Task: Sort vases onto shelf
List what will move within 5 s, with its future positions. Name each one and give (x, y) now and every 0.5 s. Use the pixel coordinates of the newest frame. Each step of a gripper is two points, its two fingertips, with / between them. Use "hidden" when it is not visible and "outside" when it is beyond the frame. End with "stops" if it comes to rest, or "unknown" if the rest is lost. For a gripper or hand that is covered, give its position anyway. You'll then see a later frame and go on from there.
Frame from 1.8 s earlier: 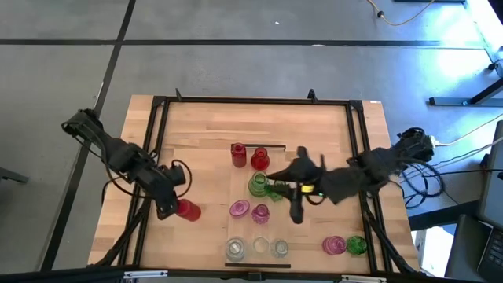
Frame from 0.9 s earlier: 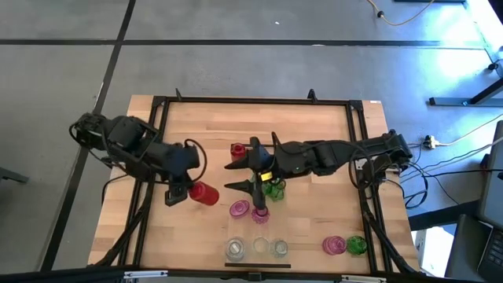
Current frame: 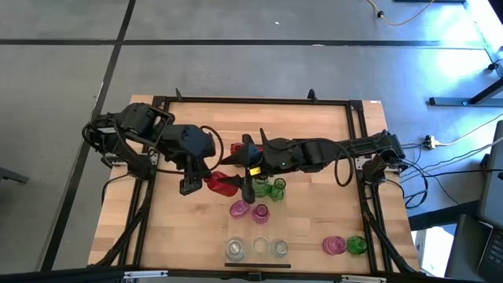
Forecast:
red glass bottle vase: (221, 183) (227, 175) (228, 183) (228, 184) (227, 184) (227, 182) (226, 179) (225, 177) (224, 176) (224, 179) (225, 184)
robot's left gripper: (210, 176)/(210, 177) (219, 170)/(219, 171) (219, 171)/(219, 172) (220, 171)/(220, 172) (219, 171)/(219, 174) (217, 167)/(217, 170) (217, 165)/(217, 171) (216, 160)/(217, 164) (215, 159)/(215, 164) (214, 163)/(214, 167) (216, 171)/(216, 172)

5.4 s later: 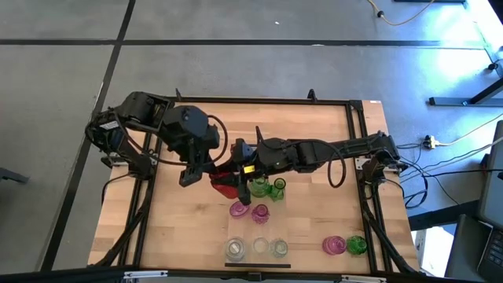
red glass bottle vase: (224, 185) (222, 185) (218, 187) (218, 182) (221, 176) (215, 178) (219, 178) (220, 179) (220, 176) (225, 167) (259, 156)
robot's left gripper: (215, 173)/(215, 173) (214, 175)/(214, 176) (209, 178)/(209, 179) (207, 166)/(207, 166) (207, 165)/(207, 166) (201, 166)/(201, 166) (206, 168)/(206, 169) (207, 169)/(207, 169) (209, 165)/(207, 171) (188, 126)/(187, 133) (172, 113)/(171, 120)
robot's right gripper: (212, 178)/(212, 172) (211, 178)/(212, 168) (212, 183)/(213, 165) (214, 191)/(213, 169) (218, 192)/(218, 171) (215, 191)/(216, 171) (213, 190)/(214, 169) (214, 190)/(214, 175) (214, 189)/(214, 175) (215, 175)/(219, 161) (254, 153)/(262, 139)

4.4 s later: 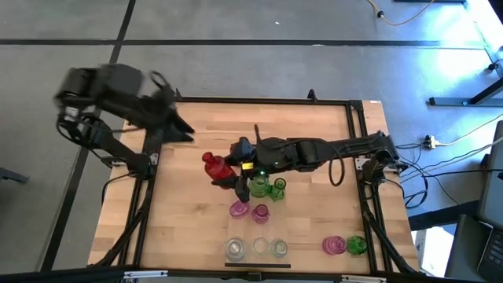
red glass bottle vase: (219, 169) (252, 158) (286, 147) (298, 151) (296, 152) (288, 150) (285, 153) (283, 157) stops
robot's left gripper: (196, 137)/(195, 143) (170, 112)/(169, 119) (178, 115)/(177, 123) (180, 110)/(180, 118) (198, 108)/(200, 116) (212, 114)/(215, 122) stops
robot's right gripper: (213, 180)/(215, 166) (247, 154)/(254, 139) (277, 147)/(287, 138) (290, 155)/(297, 146) (288, 155)/(293, 145) (280, 156)/(284, 145) (279, 158)/(283, 147) (276, 162)/(279, 151) stops

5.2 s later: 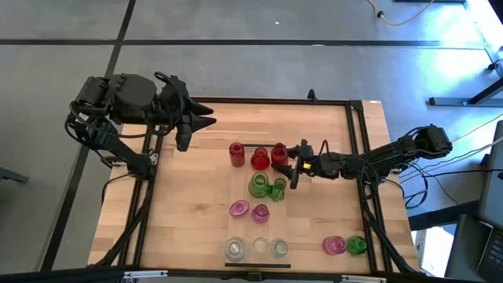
robot's left gripper: (214, 113)/(216, 121) (214, 113)/(216, 121) (214, 113)/(216, 121) (214, 113)/(216, 121) (214, 113)/(216, 121) (213, 129)/(216, 137) (206, 154)/(209, 162) (203, 164)/(206, 172) stops
robot's right gripper: (272, 163)/(276, 152) (271, 164)/(277, 149) (269, 165)/(274, 150) (268, 163)/(274, 148) (275, 156)/(280, 140) (297, 144)/(302, 130) (320, 176)/(320, 164) (348, 235)/(346, 225) (338, 245)/(338, 235) (339, 246)/(341, 236) (341, 255)/(343, 245)

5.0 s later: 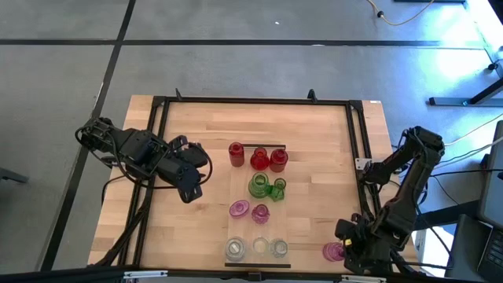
round ribbed pink vase: (334, 252) (334, 252) (334, 252) (332, 252) (327, 241) (328, 233) (321, 226) (313, 220) (305, 214) (293, 215) (282, 216)
robot's right gripper: (341, 255)/(343, 245) (341, 257)/(343, 247) (340, 258)/(342, 249) (337, 257)/(339, 247) (329, 243)/(332, 235) (331, 233)/(333, 228) (329, 223)/(331, 217) (323, 210)/(324, 204) (314, 214)/(314, 207) (298, 207)/(298, 200) (287, 216)/(288, 210)

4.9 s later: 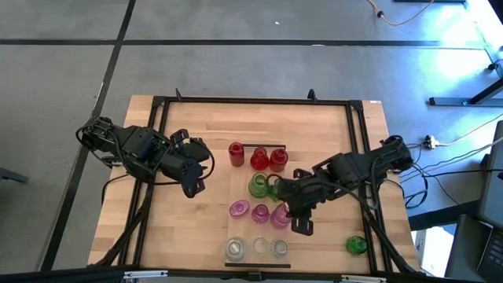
robot's right gripper: (288, 214)/(289, 208) (286, 216)/(286, 209) (285, 215)/(285, 208) (283, 215)/(284, 208) (283, 216)/(284, 206) (283, 216)/(284, 206) (282, 214)/(284, 204) (282, 215)/(284, 205) (294, 207)/(296, 198) (304, 210)/(306, 200) (335, 234)/(339, 224)

